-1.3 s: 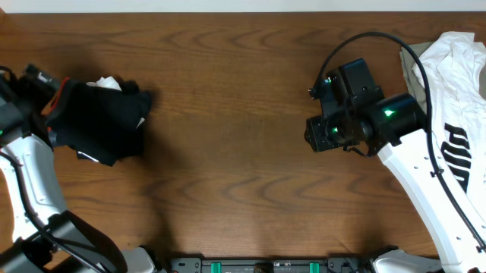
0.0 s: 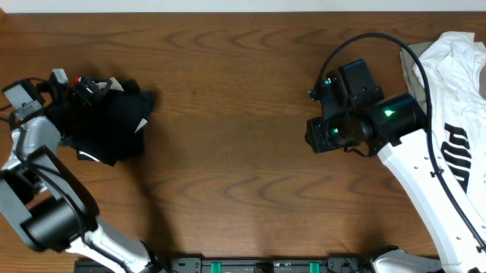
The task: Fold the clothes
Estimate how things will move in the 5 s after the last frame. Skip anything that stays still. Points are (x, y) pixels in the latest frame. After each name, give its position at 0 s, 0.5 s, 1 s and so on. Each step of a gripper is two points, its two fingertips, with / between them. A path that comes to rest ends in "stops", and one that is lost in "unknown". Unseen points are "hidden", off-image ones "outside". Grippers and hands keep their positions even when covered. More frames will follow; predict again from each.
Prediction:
robot's left gripper: (98, 99)/(114, 82) (109, 94)/(130, 78) (121, 116)/(142, 98) (138, 107)/(166, 98) (167, 106)/(202, 110) (151, 122)/(189, 127) (146, 139)/(185, 140) stops
robot's right gripper: (307, 138)/(323, 134) (307, 138)/(323, 134) (307, 138)/(323, 134) (308, 125)/(338, 120) (329, 102)/(369, 99) (346, 120)/(388, 123) (352, 164)/(394, 167) (351, 187)/(393, 190) (362, 180)/(406, 183) (360, 155)/(404, 154) (353, 152)/(395, 150)

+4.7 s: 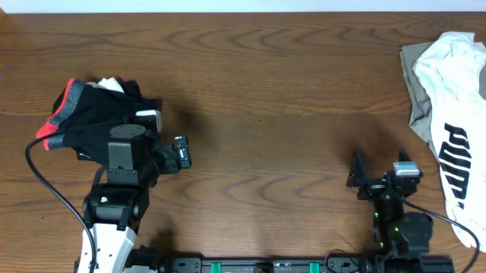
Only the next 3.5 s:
robot's left gripper: (148, 140)/(186, 140) (148, 140)/(186, 140) (148, 140)/(186, 140) (144, 139)/(183, 140) (136, 156)/(176, 156) (129, 154)/(170, 153) stops

